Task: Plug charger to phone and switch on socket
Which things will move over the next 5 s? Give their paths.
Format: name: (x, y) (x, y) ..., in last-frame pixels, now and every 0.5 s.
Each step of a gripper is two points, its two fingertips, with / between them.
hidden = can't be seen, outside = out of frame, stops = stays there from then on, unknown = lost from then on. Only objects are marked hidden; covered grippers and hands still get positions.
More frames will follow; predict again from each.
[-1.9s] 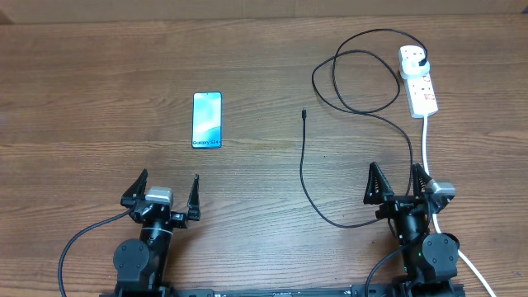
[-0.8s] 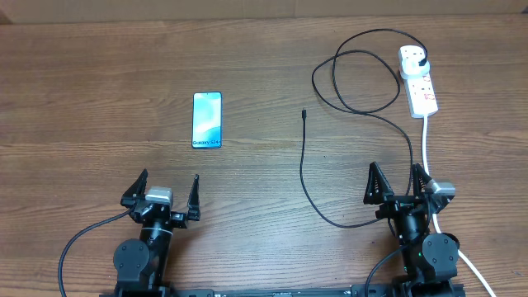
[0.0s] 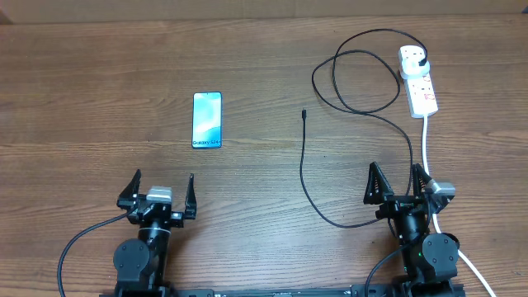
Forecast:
Galaxy phone with blue screen: (207, 120) (207, 120) (207, 120) (207, 120) (207, 120) (207, 120) (207, 120) (208, 121) (208, 119) (207, 112) (205, 108)
robot's left gripper: (141, 172)/(187, 176) (141, 172)/(187, 176) (139, 165)/(188, 171) (150, 118)/(197, 126) (189, 105)/(226, 110) (190, 121)/(226, 121) (190, 119)/(225, 119) (196, 121)/(220, 120) (195, 124)/(220, 123) (193, 112)/(218, 111) (192, 108)/(217, 107)

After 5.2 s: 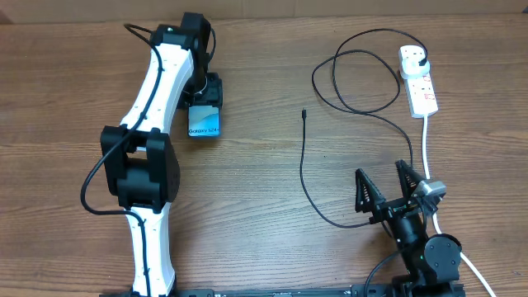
Galaxy phone with blue screen: (205, 106) (222, 111) (240, 116) (243, 115) (236, 110) (230, 110) (224, 114) (239, 121) (247, 122) (245, 128) (241, 137)
robot's left gripper: (191, 108)/(215, 106) (201, 116)/(226, 110) (230, 127)/(251, 112) (247, 119)/(262, 95) (238, 117)/(253, 94) (219, 125)/(236, 105) (214, 126)/(232, 107) (233, 130)/(252, 113) (239, 131)/(258, 114) (240, 130)/(259, 113) (248, 121)/(249, 121)
robot's right gripper: (361, 170)/(398, 162) (355, 166)/(391, 158) (338, 155)/(372, 154) (321, 166)/(348, 163) (321, 149)/(338, 151) (276, 142)/(291, 146) (248, 129)/(264, 136) (249, 125)/(261, 131) (254, 126)/(262, 131) (259, 128)/(262, 130) (259, 129)/(259, 129)

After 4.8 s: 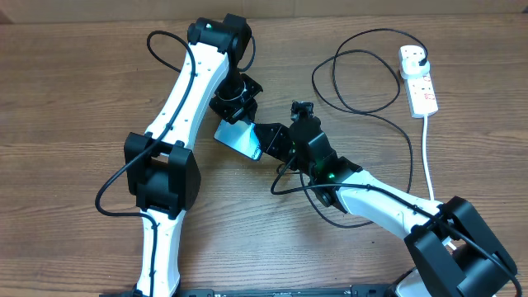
Galaxy phone with blue screen: (241, 138) (245, 131) (262, 106) (269, 93) (269, 88) (270, 83) (268, 77) (268, 73) (267, 82) (260, 90) (253, 94)
robot's left gripper: (249, 122)/(250, 122) (222, 113)/(225, 110) (206, 108)/(221, 98) (245, 94)/(260, 84) (253, 87)/(268, 76) (257, 78)/(268, 68) (264, 66)/(272, 56) (269, 58)/(270, 57) (277, 64)/(277, 64) (265, 73)/(265, 72) (259, 76)/(259, 76)
robot's right gripper: (259, 129)/(259, 129) (264, 126)/(264, 126) (285, 105)/(285, 105) (289, 99)/(289, 99) (287, 93)/(287, 93) (286, 92)/(286, 92) (278, 92)/(278, 92) (271, 91)/(271, 91) (263, 93)/(269, 102) (255, 100)/(260, 103) (248, 112)/(250, 112)

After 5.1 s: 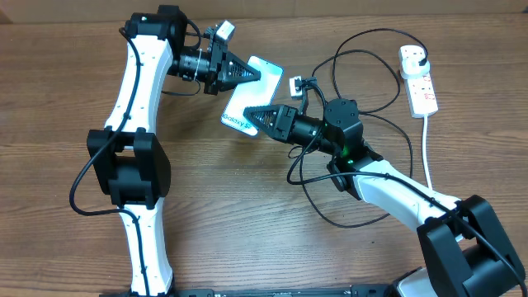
Galaxy phone with blue screen: (252, 96) (257, 97) (253, 102) (256, 103) (261, 106) (244, 108) (235, 104) (233, 99) (232, 93) (232, 87) (229, 81)
robot's left gripper: (259, 78)/(259, 78) (267, 91)/(273, 83) (266, 94)/(269, 92) (269, 95)/(271, 94) (272, 101)/(274, 100) (255, 109)/(256, 109) (243, 100)/(243, 100) (250, 87)/(251, 87) (246, 78)/(246, 78) (241, 84)/(241, 83) (247, 73)/(247, 73)
robot's right gripper: (247, 113)/(249, 114) (248, 117)/(248, 117) (246, 121)/(246, 121) (251, 122)/(251, 122) (256, 126)/(256, 126) (275, 108)/(281, 112) (281, 111)/(291, 118) (288, 121)/(310, 132) (306, 116)/(340, 127) (305, 115)/(330, 120) (302, 115)/(318, 117)

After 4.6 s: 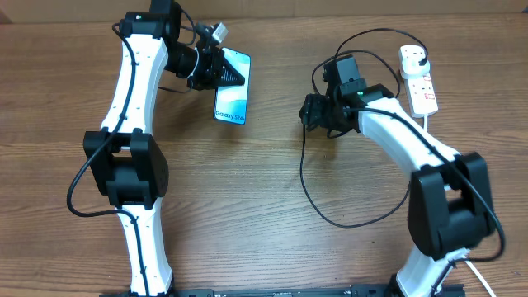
Galaxy phone with blue screen: (232, 86) (228, 80) (224, 74) (220, 70) (220, 73) (220, 75) (219, 77) (219, 77) (219, 78) (214, 71) (210, 60)
robot's left gripper: (241, 81)/(241, 81) (248, 70)/(248, 70) (229, 62)/(229, 62) (229, 63)/(229, 63) (229, 66)/(229, 66) (229, 68)/(229, 68) (228, 70)/(228, 69) (228, 70)/(228, 70) (227, 71)/(227, 71) (224, 66)/(224, 66) (219, 48)/(219, 48)
robot's right gripper: (303, 114)/(327, 119) (302, 115)/(318, 117) (301, 110)/(314, 111) (299, 116)/(308, 117) (310, 124)/(310, 124) (290, 135)/(290, 135) (285, 138)/(293, 137) (286, 140)/(293, 140) (287, 145)/(287, 145) (252, 138)/(252, 138) (232, 131)/(232, 131)

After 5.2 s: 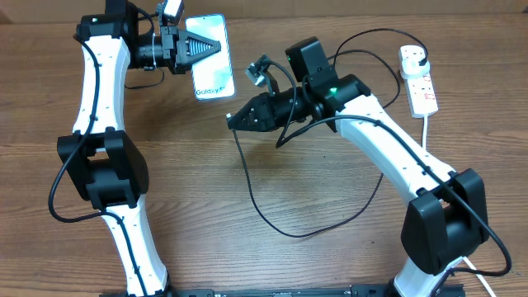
Galaxy phone with blue screen: (210, 57) (216, 57) (224, 59) (240, 63) (259, 71) (266, 75) (265, 74) (267, 74) stops
black charger cable plug: (230, 120) (260, 132) (283, 140) (264, 140) (257, 134) (261, 127) (264, 123) (264, 123) (264, 122) stops
robot's left gripper: (219, 46)/(219, 46) (220, 45)/(220, 45) (235, 49)/(235, 49) (255, 54)/(255, 54) (272, 62)/(272, 62) (276, 65)/(276, 65) (276, 65)/(276, 65) (278, 64)/(278, 64) stops
robot's right gripper: (233, 126)/(234, 126) (262, 137)/(262, 137) (282, 147)/(282, 147) (257, 148)/(257, 148) (258, 139)/(258, 139) (262, 132)/(262, 132) (264, 128)/(264, 128) (264, 128)/(264, 128) (264, 128)/(264, 128) (268, 126)/(268, 126) (268, 126)/(268, 126)

